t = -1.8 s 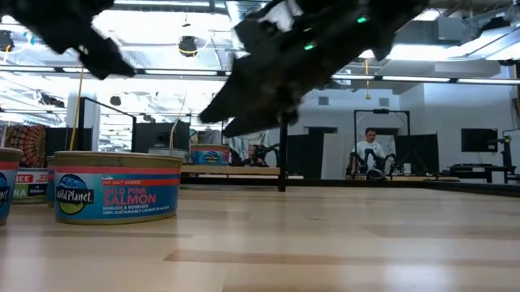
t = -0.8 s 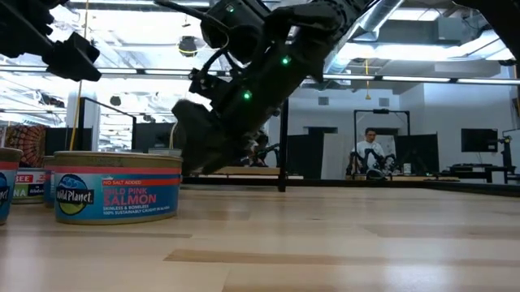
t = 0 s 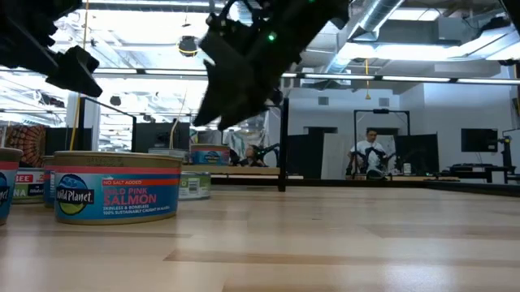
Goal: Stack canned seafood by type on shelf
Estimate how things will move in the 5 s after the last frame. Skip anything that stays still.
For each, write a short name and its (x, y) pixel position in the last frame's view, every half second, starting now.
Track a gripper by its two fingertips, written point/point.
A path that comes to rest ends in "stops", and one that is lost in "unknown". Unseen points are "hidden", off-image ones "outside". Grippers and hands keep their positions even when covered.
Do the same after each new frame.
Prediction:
robot's left gripper: (100, 94)/(61, 77) (134, 62)/(105, 49) (92, 40)/outside (90, 59)/(25, 25) (73, 69)/outside (75, 61)/(5, 13) (41, 65)/outside (90, 110)/(54, 94) (111, 124)/(77, 114) (113, 153)/(88, 152) (118, 144)/(93, 134)
robot's right gripper: (196, 127)/(219, 130) (180, 139)/(207, 145) (174, 123)/(205, 133) (175, 122)/(209, 134) (165, 105)/(195, 116) (175, 114)/(204, 125) (170, 123)/(200, 133) (175, 130)/(202, 137) (186, 141)/(212, 146) (155, 139)/(186, 146) (182, 166)/(209, 163)

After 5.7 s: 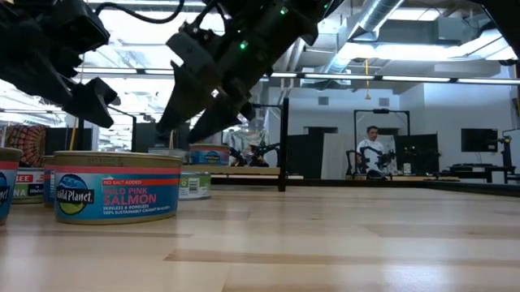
robot's left gripper: (110, 123)/(74, 103) (116, 120)/(84, 102) (126, 139)/(109, 139) (132, 130)/(109, 126) (124, 134)/(100, 125) (131, 130)/(107, 124) (130, 129)/(106, 122) (128, 130)/(102, 122) (140, 118)/(119, 110) (144, 122)/(128, 126) (154, 157)/(140, 166)
robot's right gripper: (162, 129)/(190, 139) (157, 130)/(186, 139) (176, 152)/(202, 152) (171, 146)/(196, 144) (169, 143)/(195, 144) (168, 142)/(191, 142) (167, 141)/(190, 141) (167, 141)/(191, 142) (157, 127)/(183, 127) (192, 155)/(211, 148) (206, 180)/(223, 170)

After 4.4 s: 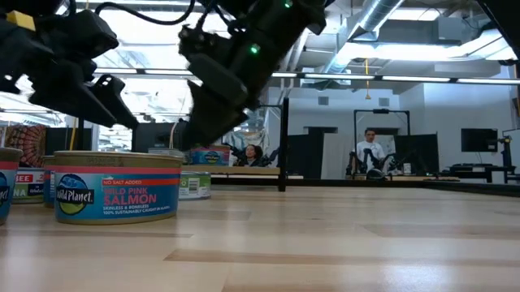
green-labeled tuna can: (182, 186) (182, 186) (183, 186) (184, 186) (184, 183) (201, 175) (292, 179) (324, 185) (319, 186) (309, 186) (297, 186)
robot's left gripper: (140, 126)/(121, 127) (153, 152)/(140, 159) (168, 166)/(153, 179) (170, 171)/(155, 185) (171, 171)/(154, 186) (173, 169)/(157, 181) (168, 173)/(152, 186) (150, 165)/(133, 173) (135, 162)/(116, 166) (134, 159)/(111, 156) (122, 159)/(91, 155)
robot's right gripper: (184, 148)/(205, 144) (205, 174)/(221, 165) (198, 174)/(217, 166) (183, 196)/(207, 187) (177, 180)/(200, 174) (155, 126)/(181, 127) (195, 135)/(215, 132) (302, 186)/(309, 168) (299, 195)/(308, 180) (231, 168)/(251, 164) (250, 143)/(269, 139)

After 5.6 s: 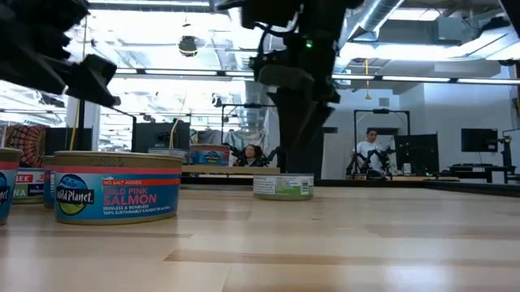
green-labeled tuna can: (284, 187) (284, 187) (286, 187) (290, 187) (297, 179) (304, 172) (306, 169) (310, 169) (313, 169) (262, 135) (216, 96)
robot's left gripper: (106, 98)/(61, 87) (95, 76)/(39, 58) (92, 73)/(35, 55) (89, 59)/(33, 35) (86, 65)/(32, 43) (85, 71)/(30, 49) (84, 73)/(30, 51) (104, 81)/(71, 61) (106, 88)/(75, 75) (117, 86)/(92, 74) (162, 79)/(144, 72)
robot's right gripper: (286, 151)/(303, 148) (298, 170)/(319, 174) (308, 177)/(322, 179) (315, 178)/(319, 179) (332, 188)/(333, 188) (345, 192)/(346, 192) (336, 158)/(342, 159) (296, 145)/(325, 147) (292, 162)/(320, 159) (282, 155)/(293, 154) (205, 83)/(214, 83)

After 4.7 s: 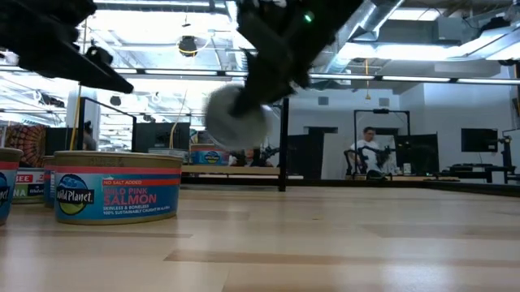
green-labeled tuna can: (236, 118) (203, 81) (199, 68) (199, 61) (188, 61) (168, 75) (149, 89) (143, 82) (131, 92) (133, 95) (164, 108)
robot's left gripper: (137, 88)/(117, 82) (174, 75)/(158, 71) (187, 82)/(171, 85) (187, 71)/(178, 71) (184, 58)/(176, 57) (152, 89)/(146, 90) (132, 97)/(127, 96) (132, 79)/(131, 80) (99, 97)/(95, 100) (138, 82)/(134, 88) (161, 105)/(156, 112)
robot's right gripper: (232, 113)/(241, 113) (200, 75)/(209, 75) (185, 50)/(195, 52) (181, 41)/(191, 44) (174, 32)/(190, 41) outside/(190, 16) (218, 75)/(241, 85) (210, 96)/(236, 105) (180, 88)/(210, 96) (183, 87)/(213, 95) (187, 77)/(217, 85)

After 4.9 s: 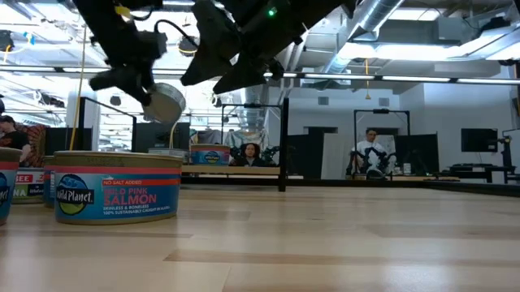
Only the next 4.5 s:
green-labeled tuna can: (163, 103) (169, 127) (168, 135) (169, 143) stops
robot's left gripper: (158, 99)/(152, 107) (159, 123)/(152, 131) (160, 126)/(151, 137) (171, 101)/(163, 112) (140, 70)/(111, 55) (52, 43)/outside (100, 27)/outside outside (77, 16)/outside (71, 67)/(15, 44)
robot's right gripper: (187, 81)/(217, 89) (190, 77)/(220, 85) (187, 72)/(218, 81) (189, 74)/(220, 82) (222, 62)/(249, 78) (208, 50)/(236, 75) (203, 29)/(232, 55) (177, 55)/(207, 81) (172, 53)/(199, 85) (194, 52)/(220, 87)

